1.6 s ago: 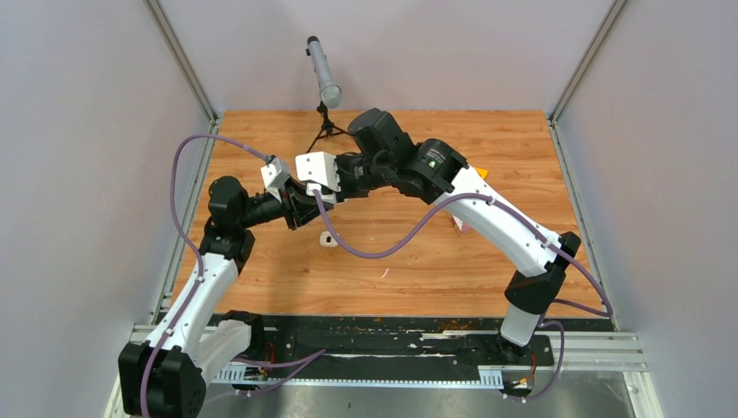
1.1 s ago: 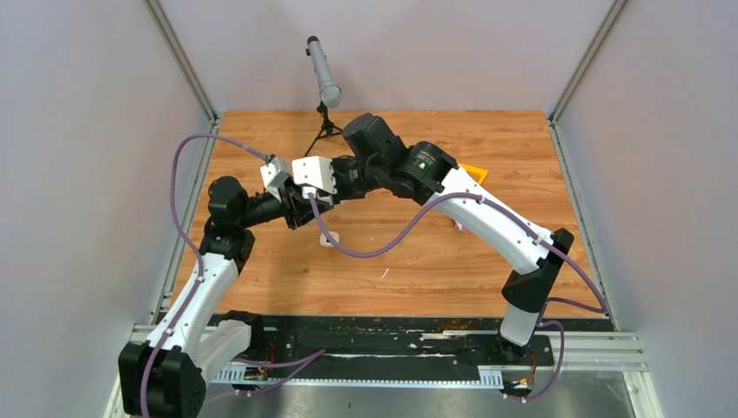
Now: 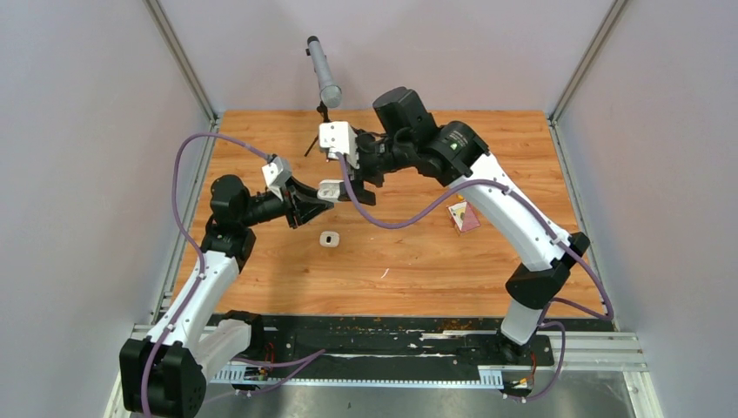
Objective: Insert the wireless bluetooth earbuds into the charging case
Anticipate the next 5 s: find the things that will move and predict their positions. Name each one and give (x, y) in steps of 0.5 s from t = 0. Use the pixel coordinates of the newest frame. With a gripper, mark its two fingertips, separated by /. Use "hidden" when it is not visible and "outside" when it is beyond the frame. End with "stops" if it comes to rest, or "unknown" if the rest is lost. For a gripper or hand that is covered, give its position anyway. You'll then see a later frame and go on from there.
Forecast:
white earbud charging case: (331, 191) (329, 191) (328, 187) (333, 188) (338, 202) (340, 201) stops
robot's left gripper: (330, 197)/(333, 203) (331, 204)/(333, 210) (332, 192)/(335, 196) (333, 188)/(335, 192) (335, 207)/(337, 213) (339, 208)/(341, 215) stops
robot's right gripper: (340, 197)/(339, 160) (345, 210)/(344, 175) (337, 219)/(335, 181) (348, 210)/(351, 170) (359, 198)/(363, 165) (353, 210)/(355, 179) (352, 208)/(354, 178) (354, 205)/(358, 176) (355, 203)/(360, 175) stops

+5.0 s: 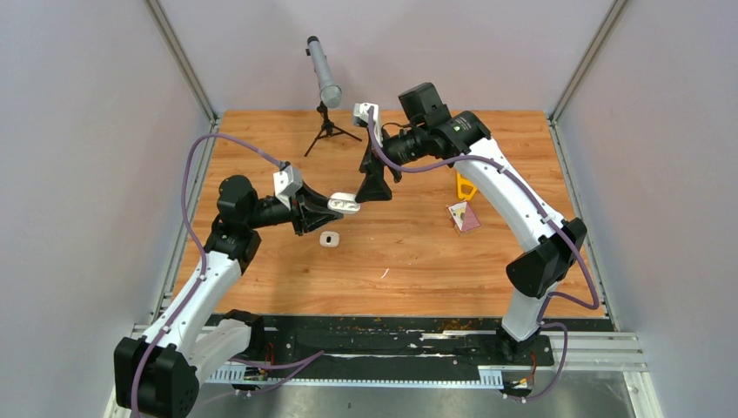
robot's right gripper: (356, 199)/(360, 171) (356, 199)/(360, 171) (357, 197)/(362, 169) (357, 196)/(363, 169) (369, 184)/(371, 170) (360, 202)/(359, 199) (359, 206)/(358, 201) (354, 208)/(353, 202) (354, 205)/(353, 201) (354, 204)/(354, 203) (356, 204)/(354, 193)

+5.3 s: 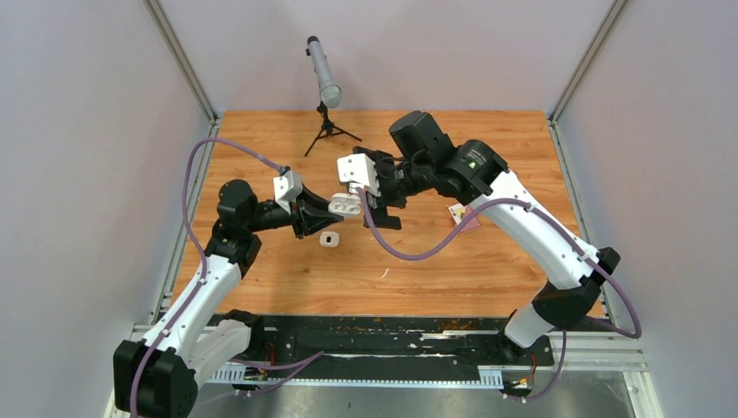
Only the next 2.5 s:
white earbud charging case: (345, 204) (342, 202) (342, 198) (351, 212) (369, 223) (371, 225)
robot's left gripper: (342, 210)/(343, 217) (340, 201)/(342, 207) (340, 195)/(343, 200) (348, 217)/(352, 218) (368, 231)/(372, 230) (349, 224)/(362, 224)
robot's right gripper: (365, 224)/(359, 180) (354, 228)/(349, 191) (366, 213)/(368, 174) (401, 192)/(415, 159) (414, 194)/(429, 161) (423, 179)/(444, 152)

